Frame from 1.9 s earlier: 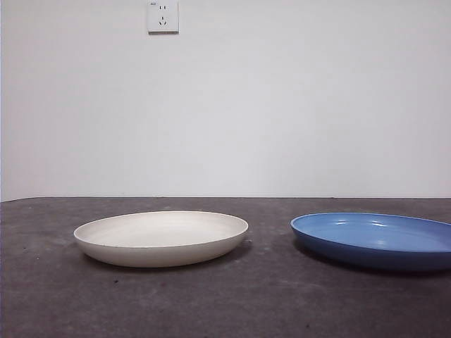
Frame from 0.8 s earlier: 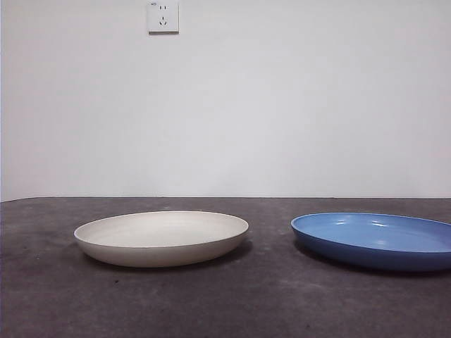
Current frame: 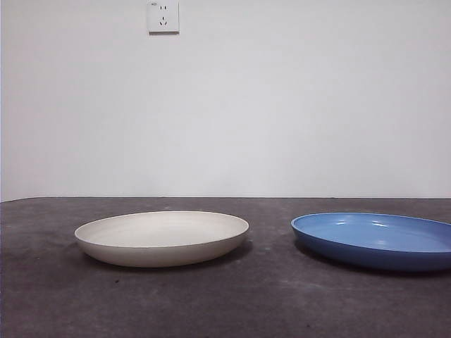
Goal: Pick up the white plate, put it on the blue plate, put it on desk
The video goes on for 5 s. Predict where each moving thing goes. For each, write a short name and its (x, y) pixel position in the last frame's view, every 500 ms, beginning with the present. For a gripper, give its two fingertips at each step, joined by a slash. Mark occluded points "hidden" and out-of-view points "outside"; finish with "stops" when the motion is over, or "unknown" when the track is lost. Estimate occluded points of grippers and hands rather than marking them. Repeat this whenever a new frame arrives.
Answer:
white plate: (161, 239) (161, 239) (161, 239) (161, 239) (161, 239) (161, 239) (161, 239) (161, 239) (161, 239) (161, 239) (167, 229)
left gripper: outside outside outside (50, 101)/(99, 72) (70, 167)/(120, 147) (77, 205)/(126, 190) (79, 220)/(128, 207) (82, 227)/(123, 217) (85, 231)/(113, 226) (90, 240)/(104, 236) (98, 220)/(108, 220)

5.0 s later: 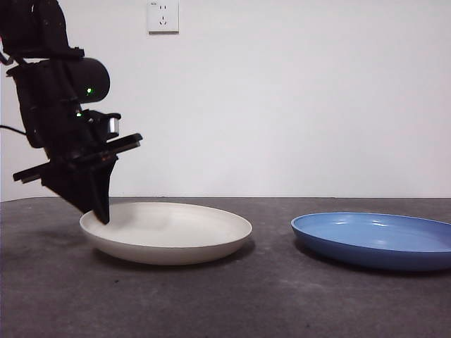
white plate: (166, 233) (200, 142) (287, 108) (353, 129) (380, 184) (381, 217) (378, 228) stops
left gripper: (97, 224)/(106, 223) (132, 134)/(140, 134) (206, 110)/(213, 109) (266, 131)/(272, 130) (296, 177)/(302, 176) (300, 208)/(305, 208) (291, 215)/(322, 203) (265, 132)/(298, 116) outside outside (111, 9)/(137, 0)

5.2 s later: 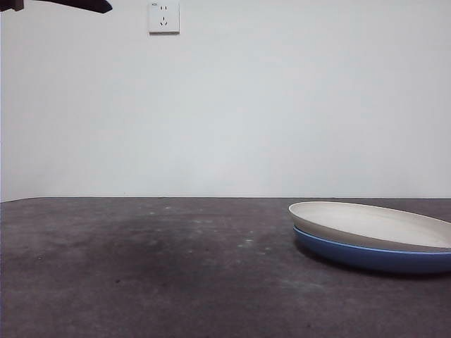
white plate: (378, 230) (378, 230) (378, 230) (378, 230) (378, 230) (379, 229) (368, 191) (340, 171) (286, 189) (266, 209) (251, 218)
blue plate: (382, 244) (382, 244) (382, 244) (382, 244) (382, 244) (383, 244) (371, 204) (344, 184) (289, 204) (270, 224) (255, 233)
right gripper: outside outside (443, 208)/(450, 218) (443, 238)/(450, 246) (450, 240)/(450, 245) (450, 237)/(450, 241) (443, 182)/(448, 185) (413, 164)/(419, 166) (357, 185)/(363, 186) (333, 204)/(340, 207) (320, 220)/(327, 221)

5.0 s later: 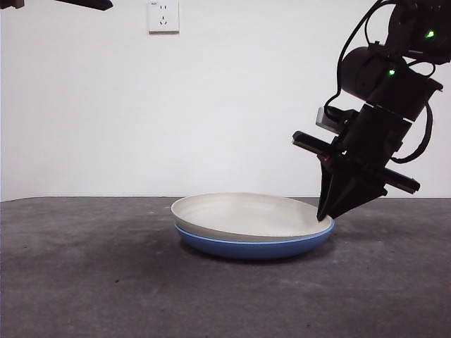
right gripper: (319, 220)/(326, 222) (309, 218)/(331, 225) (311, 172)/(337, 181) (350, 86)/(377, 100) (396, 21)/(423, 37) (403, 0)/(427, 13) outside outside outside outside outside

